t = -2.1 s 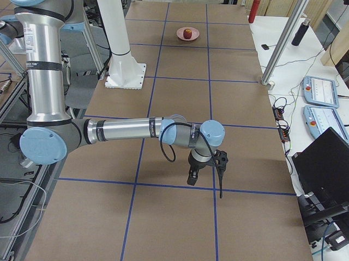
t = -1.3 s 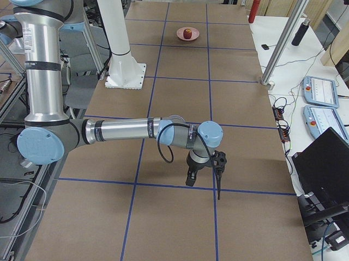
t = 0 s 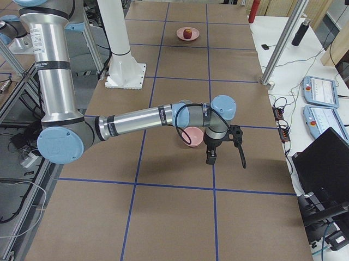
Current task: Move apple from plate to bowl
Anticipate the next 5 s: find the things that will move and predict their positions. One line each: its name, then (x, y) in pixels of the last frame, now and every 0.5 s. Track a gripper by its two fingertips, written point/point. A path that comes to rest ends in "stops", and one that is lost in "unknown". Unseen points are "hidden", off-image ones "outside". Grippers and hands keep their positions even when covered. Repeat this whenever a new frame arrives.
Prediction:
pink bowl: (192, 136) (192, 136) (192, 137) (192, 137) (192, 137) (193, 131) (198, 115) (207, 92) (212, 77) (213, 70) (212, 69)
robot's left gripper: outside outside/(204, 3) outside/(204, 4) outside/(204, 4) outside/(204, 4) outside/(204, 4) (206, 0)/(205, 5) (205, 11)/(205, 16) (201, 20)/(202, 25) (194, 26)/(195, 32) (191, 27)/(192, 33)
robot's right gripper: (207, 144)/(208, 162) (203, 129)/(207, 144) (194, 127)/(198, 141) (193, 135)/(196, 150) (194, 141)/(197, 155) (195, 139)/(196, 141) (200, 121)/(200, 122) (208, 98)/(208, 99) (211, 83)/(211, 84) (210, 79)/(210, 80) (210, 79)/(210, 79)

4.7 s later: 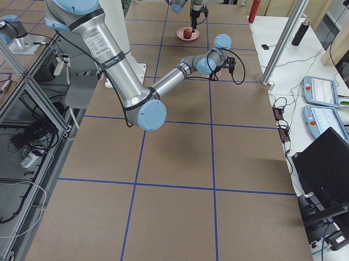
red apple: (188, 34) (188, 34) (188, 34) (187, 32) (187, 27) (190, 26) (193, 26) (194, 28) (196, 39) (198, 53) (199, 64)
pink bowl: (213, 69) (212, 69) (211, 70) (210, 70) (206, 71) (203, 73) (201, 74) (201, 74) hidden hidden hidden
robot's left gripper: (193, 27)/(193, 32) (190, 28)/(191, 34) (188, 30)/(189, 36) (186, 31)/(187, 36) (187, 24)/(188, 29) (191, 22)/(192, 28) (192, 22)/(193, 28) (193, 24)/(194, 30) (193, 38)/(195, 43) (198, 54)/(201, 59) (198, 62)/(201, 68)
robot's right gripper: (210, 79)/(210, 79) (210, 79)/(209, 79) (209, 79)/(209, 80) (209, 79)/(209, 79) (205, 78)/(205, 78) (203, 77)/(203, 78) (201, 78)/(202, 79) (206, 71)/(206, 78) (214, 75)/(214, 86) (215, 90)/(216, 101) (214, 98)/(215, 110)

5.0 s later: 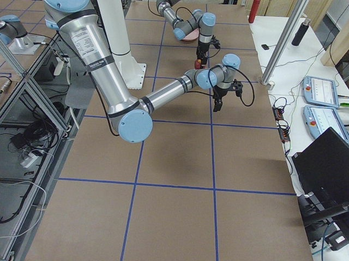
red apple: (199, 64) (200, 67) (200, 70) stops
robot's left gripper: (198, 62)/(201, 68) (199, 67)/(202, 73) (199, 69)/(203, 75) (200, 67)/(203, 74) (203, 52)/(204, 58) (201, 25)/(201, 31) (207, 1)/(206, 8) outside outside stops
robot's right gripper: (214, 98)/(215, 111) (217, 101)/(217, 113) (218, 102)/(218, 114) (219, 107)/(220, 120) (217, 130)/(220, 144) (208, 159)/(212, 176) (202, 166)/(205, 184) (205, 163)/(207, 181) (203, 163)/(205, 182) (200, 166)/(201, 184) (199, 166)/(200, 185)

